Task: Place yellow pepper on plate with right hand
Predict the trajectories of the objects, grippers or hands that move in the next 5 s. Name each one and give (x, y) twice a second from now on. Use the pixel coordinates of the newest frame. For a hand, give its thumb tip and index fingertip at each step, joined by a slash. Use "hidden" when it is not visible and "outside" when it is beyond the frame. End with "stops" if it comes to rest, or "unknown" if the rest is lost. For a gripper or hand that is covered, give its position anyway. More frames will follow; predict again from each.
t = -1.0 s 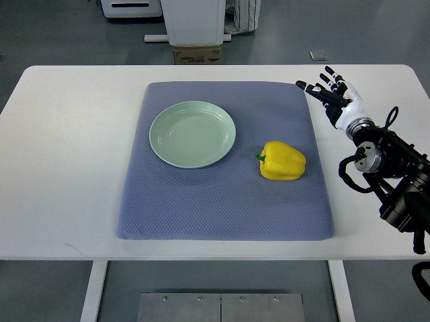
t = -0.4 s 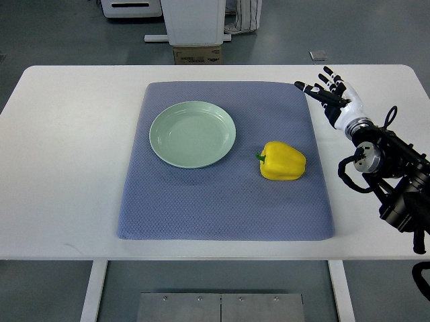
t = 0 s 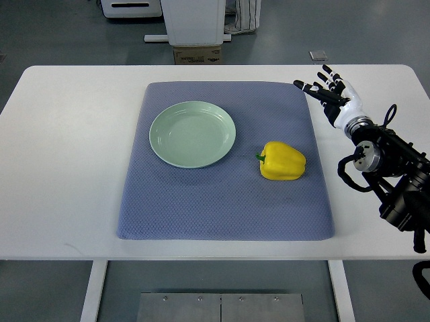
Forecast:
right robot hand: (294, 82)/(323, 66) (292, 82)/(321, 65) (291, 81)/(318, 62) (297, 76)/(323, 54) (297, 87)/(314, 51) (292, 110)/(295, 55) (287, 147)/(272, 91) (286, 168)/(259, 115) (287, 180)/(256, 129) (290, 182)/(261, 134) (290, 184)/(263, 143)

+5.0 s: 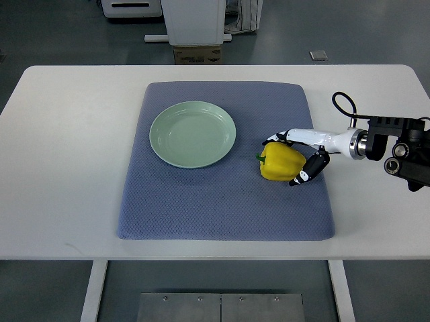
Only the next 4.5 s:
yellow bell pepper: (282, 161) (274, 163) (246, 149) (217, 136) (188, 123) (192, 131) (192, 137) (192, 144) stops
right robot hand: (290, 184)/(263, 144) (284, 176)/(269, 143) (255, 164)/(242, 129) (225, 151)/(215, 115) (196, 138)/(189, 102) (198, 146)/(192, 111) (205, 145)/(199, 105) (219, 133)/(214, 83) (250, 106)/(260, 61) (283, 80)/(310, 52)

